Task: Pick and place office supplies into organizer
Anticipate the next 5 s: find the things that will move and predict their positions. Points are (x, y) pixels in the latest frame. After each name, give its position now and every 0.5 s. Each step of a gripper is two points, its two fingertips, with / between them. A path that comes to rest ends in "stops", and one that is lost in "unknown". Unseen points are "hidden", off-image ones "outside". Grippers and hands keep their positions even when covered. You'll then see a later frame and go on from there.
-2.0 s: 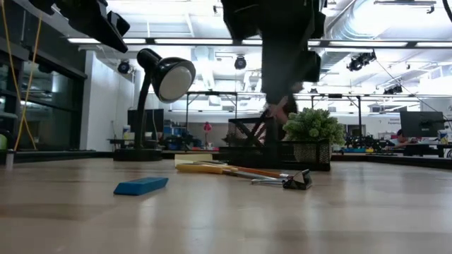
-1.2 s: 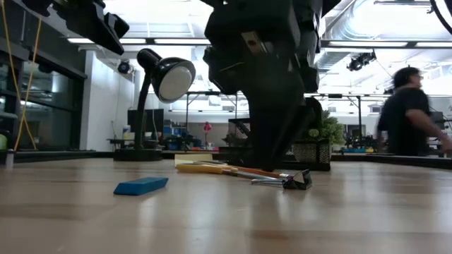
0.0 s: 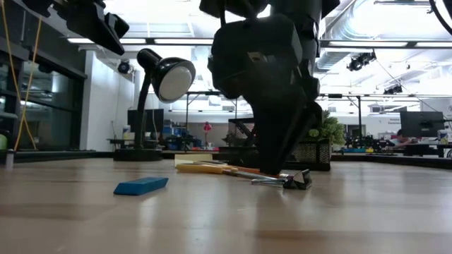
black binder clip: (288, 181) (282, 181) (276, 172) (247, 134) (246, 134) hidden hidden hidden hidden hidden hidden
robot's left gripper: (122, 53)/(122, 53) (122, 53)/(122, 53) (122, 53)/(122, 53) (122, 53)/(122, 53) (123, 53)/(122, 53) (124, 54)/(124, 54) (124, 54)/(124, 54) (124, 54)/(124, 54) (121, 53)/(121, 53) (104, 41)/(103, 40) (110, 53)/(110, 53)
robot's right gripper: (266, 173)/(272, 176) (277, 209)/(278, 210) (274, 186)/(274, 186) (244, 132)/(244, 132) (247, 134)/(247, 134) (242, 136)/(242, 136) (240, 136)/(242, 135) (239, 134)/(241, 134) (252, 129)/(254, 129) (303, 133)/(303, 132) (345, 110)/(345, 110)

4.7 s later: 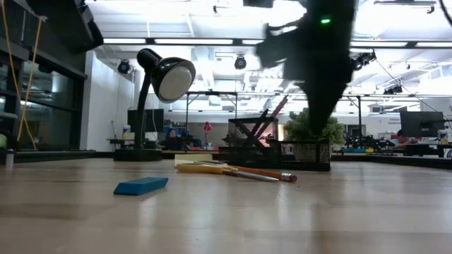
robot's left gripper: (91, 43)/(91, 43) (126, 81)/(126, 81) (133, 75)/(133, 74) (124, 103)/(124, 103) (157, 143)/(158, 143) (134, 147)/(134, 147) (132, 148)/(146, 142) (143, 151)/(176, 143) (107, 183)/(149, 180) (159, 178)/(204, 167) (137, 180)/(180, 174)
robot's right gripper: (317, 134)/(317, 133) (365, 105)/(365, 106) (386, 119)/(385, 120) (372, 110)/(371, 110) (362, 105)/(361, 106) (360, 105)/(360, 105) stops

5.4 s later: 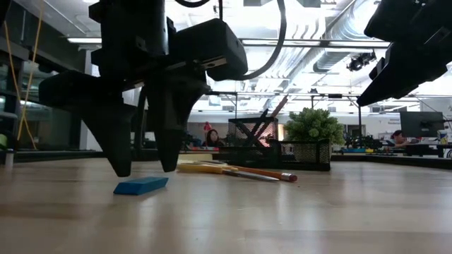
blue eraser: (141, 186) (141, 186) (139, 184) (152, 182) (165, 182) (165, 182) (165, 182) (165, 182) (164, 180) (163, 177) (167, 171)
robot's left gripper: (134, 179)/(175, 175) (137, 196)/(179, 192) (149, 195)/(151, 195) (168, 166)/(171, 166) (198, 130)/(199, 130) (235, 88)/(235, 88) (222, 88)/(222, 88) (197, 119)/(208, 110) (173, 155)/(185, 152) (170, 180)/(182, 181) (182, 179)/(194, 182)
robot's right gripper: (358, 104)/(358, 104) (358, 104)/(358, 104) (358, 103)/(357, 104) (358, 104)/(358, 104) (359, 105)/(359, 105) (360, 107)/(359, 107) (364, 108)/(364, 108) (361, 105)/(361, 106) (358, 102)/(358, 103) (367, 105)/(367, 106) (380, 112)/(379, 113)

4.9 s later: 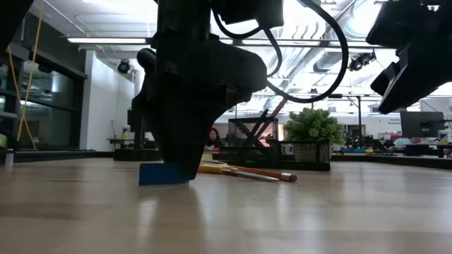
blue eraser: (165, 174) (179, 152) (192, 131) (282, 80) (260, 109) (247, 125) (245, 132) (244, 137) hidden hidden hidden
robot's left gripper: (181, 179)/(193, 182) (186, 183)/(187, 184) (215, 139)/(216, 139) (293, 76)/(293, 76) (272, 105)/(272, 105) (258, 125)/(258, 125) (259, 123)/(258, 126) (246, 133)/(245, 134) (246, 107)/(245, 105) (160, 133)/(152, 137) (119, 153)/(113, 155)
robot's right gripper: (382, 111)/(381, 112) (367, 115)/(367, 116) (365, 115)/(365, 115) (355, 109)/(355, 109) (351, 106)/(351, 106) (345, 101)/(345, 101) (341, 98)/(341, 99) (342, 98)/(341, 99) (346, 98)/(346, 99) (361, 142)/(361, 142) (297, 134)/(298, 136)

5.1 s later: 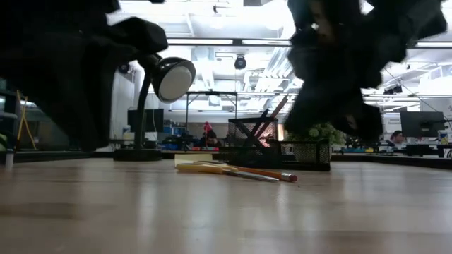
robot's left gripper: (112, 152)/(106, 155) (83, 160)/(82, 160) (77, 175)/(77, 176) (90, 174)/(90, 174) (97, 169)/(97, 169) (105, 165)/(105, 165) stops
robot's right gripper: (286, 130)/(287, 131) (252, 145)/(253, 146) (249, 148)/(250, 149) (248, 146)/(249, 146) (266, 163)/(267, 163) (304, 174)/(307, 175) (294, 153)/(306, 157) (289, 164)/(303, 167) (289, 173)/(302, 172) stops

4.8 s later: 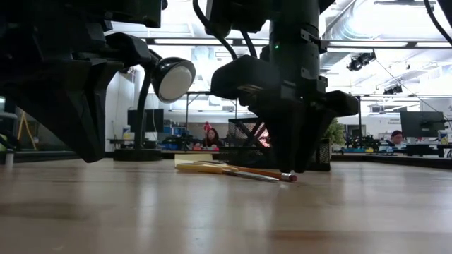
orange pencil: (254, 171) (254, 171) (254, 171) (254, 171) (253, 170) (251, 159) (243, 111) (235, 60) (256, 53) (267, 74) (265, 75)
robot's left gripper: (104, 165)/(104, 165) (105, 164)/(105, 164) (109, 163)/(109, 163) (109, 163)/(109, 163) (109, 162)/(108, 163) (108, 163)/(108, 163) (111, 161)/(111, 161) (110, 161)/(110, 161) (105, 160)/(104, 160) (105, 160)/(105, 160) (113, 157)/(113, 157)
robot's right gripper: (288, 172)/(300, 172) (285, 172)/(299, 172) (290, 184)/(305, 183) (295, 187)/(303, 187) (296, 188)/(297, 188) (304, 174)/(304, 174) (294, 109)/(294, 109) (274, 37)/(274, 37) (295, 29)/(295, 29) (301, 40)/(301, 40) (292, 42)/(292, 42)

